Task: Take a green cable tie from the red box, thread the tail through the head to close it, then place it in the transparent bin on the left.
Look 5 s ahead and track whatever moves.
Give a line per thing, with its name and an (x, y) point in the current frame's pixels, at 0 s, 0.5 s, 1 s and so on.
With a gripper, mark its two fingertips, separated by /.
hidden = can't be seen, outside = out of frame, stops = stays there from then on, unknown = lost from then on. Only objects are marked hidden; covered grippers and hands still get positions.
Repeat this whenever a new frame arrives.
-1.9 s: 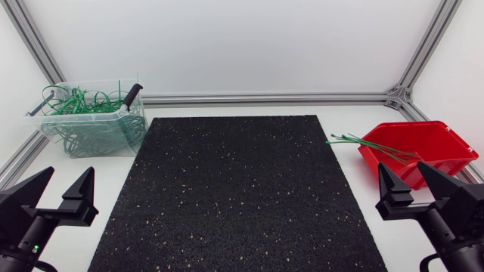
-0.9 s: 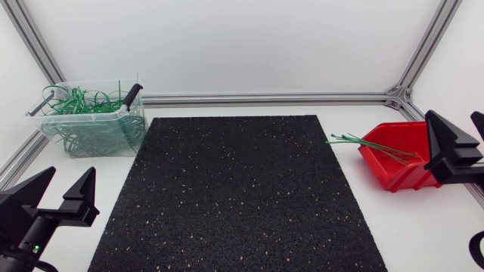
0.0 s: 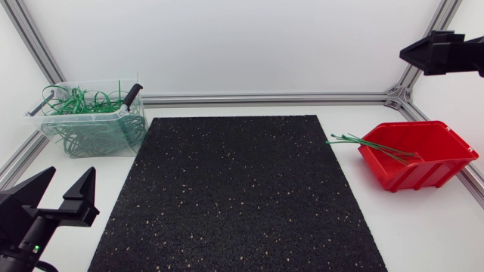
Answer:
robot's right gripper: (396, 53)/(439, 51) (362, 92)/(389, 82) (355, 141)/(369, 119) (355, 166)/(355, 138) (360, 169)/(351, 139) (360, 167)/(350, 138) (355, 166)/(345, 137) (351, 170)/(340, 143) (345, 167)/(336, 141) (343, 161)/(340, 149) (348, 154)/(347, 150)

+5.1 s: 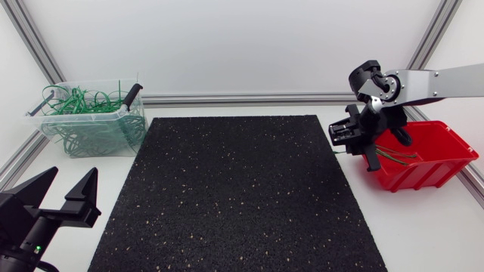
green cable tie: (373, 149) (396, 151) (396, 146) (402, 130) (401, 129) (395, 137) (401, 128) (413, 90) (393, 93) (348, 143) (325, 180)
green cable tie: (377, 151) (379, 157) (386, 160) (393, 167) (397, 169) stops
robot's right gripper: (348, 155)/(347, 152) (350, 158)/(350, 158) (356, 150)/(356, 150) (374, 99)/(374, 99) (374, 118)/(374, 118) (363, 151)/(363, 151) (372, 114)/(372, 114) (396, 39)/(396, 39) (381, 35)/(381, 35) (323, 94)/(323, 94) (300, 123)/(300, 123)

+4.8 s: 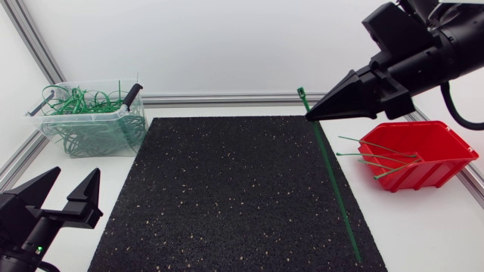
green cable tie: (330, 174) (317, 189) (304, 201) (292, 202) (280, 203) (269, 206) (265, 206) (266, 205) (267, 204) (264, 205) (258, 206)
robot's left gripper: (62, 169)/(104, 170) (64, 169)/(105, 171) (92, 177)/(125, 181) (119, 160)/(141, 167) (170, 147)/(184, 156) (226, 146)/(244, 156) (244, 144)/(264, 153) (245, 138)/(256, 141) (250, 139)/(253, 140) (250, 137)/(250, 137) (244, 138)/(244, 138)
robot's right gripper: (304, 119)/(304, 119) (287, 137)/(287, 137) (274, 150)/(274, 150) (264, 151)/(264, 151) (255, 152)/(255, 152) (243, 157)/(243, 157) (242, 155)/(242, 155) (245, 156)/(245, 156) (246, 155)/(246, 155) (246, 157)/(246, 156) (247, 170)/(248, 165)

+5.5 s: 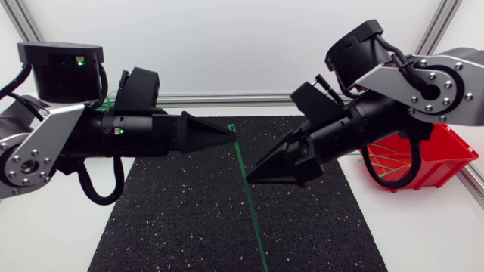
green cable tie: (251, 207) (248, 202) (244, 201) (246, 205) (248, 206) (248, 201) (250, 194) (250, 195) (252, 194) (249, 194) (245, 194)
robot's left gripper: (236, 139)/(236, 139) (231, 133)/(232, 133) (230, 134)/(230, 134) (235, 140)/(235, 139) (236, 139)/(236, 139) (239, 127)/(246, 125) (249, 132)/(257, 132) (251, 131)/(257, 131) (253, 130)/(256, 130) (253, 128)/(254, 128) (246, 129)/(246, 129)
robot's right gripper: (243, 183)/(254, 168) (247, 167)/(265, 147) (255, 187)/(265, 166) (237, 190)/(240, 179) (236, 180)/(236, 179) (237, 175)/(237, 175) (243, 164)/(243, 164) (245, 165)/(245, 165) (245, 165)/(245, 165) (246, 164)/(246, 164) (247, 171)/(249, 168)

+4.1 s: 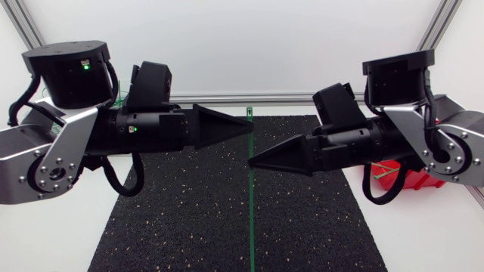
green cable tie: (252, 193) (248, 194) (244, 195) (240, 195) (240, 193) (239, 192) (235, 189) (230, 187) (228, 188) (217, 191) (210, 191)
robot's left gripper: (253, 130)/(255, 129) (253, 128)/(254, 128) (244, 127)/(244, 127) (238, 129)/(238, 129) (234, 131)/(235, 131) (235, 123)/(235, 123) (234, 121)/(234, 121) (229, 115)/(229, 115) (227, 117)/(227, 117) (216, 118)/(216, 118) (211, 120)/(211, 119)
robot's right gripper: (246, 163)/(246, 163) (246, 164)/(246, 164) (248, 176)/(252, 172) (263, 176)/(281, 162) (273, 204)/(283, 177) (269, 211)/(277, 169) (267, 170)/(266, 127) (249, 198)/(231, 185) (238, 240)/(221, 246) (230, 253)/(211, 261) (216, 248)/(195, 253)

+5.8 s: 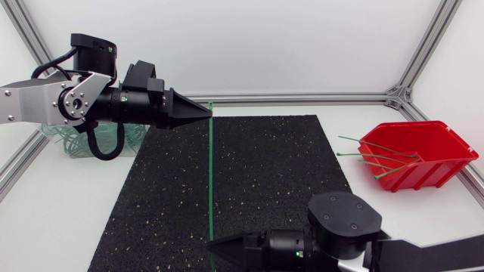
green cable tie: (211, 189) (212, 189) (213, 190) (213, 189) (218, 184) (224, 174) (221, 176) (217, 187) (215, 195) (218, 198) (221, 198)
robot's left gripper: (213, 116)/(213, 116) (214, 117)/(214, 117) (216, 118)/(216, 118) (216, 118)/(216, 118) (215, 117)/(215, 116) (214, 118)/(214, 118) (214, 120)/(214, 120) (217, 123)/(217, 123) (218, 133)/(218, 133) (219, 135)/(219, 135) (223, 134)/(223, 134)
robot's right gripper: (212, 245)/(204, 246) (212, 248)/(209, 249) (212, 247)/(210, 247) (210, 248)/(208, 248) (208, 237)/(208, 237) (208, 218)/(208, 218) (201, 217)/(201, 217) (190, 213)/(190, 213) (190, 184)/(190, 184) (181, 157)/(181, 157) (188, 161)/(188, 161)

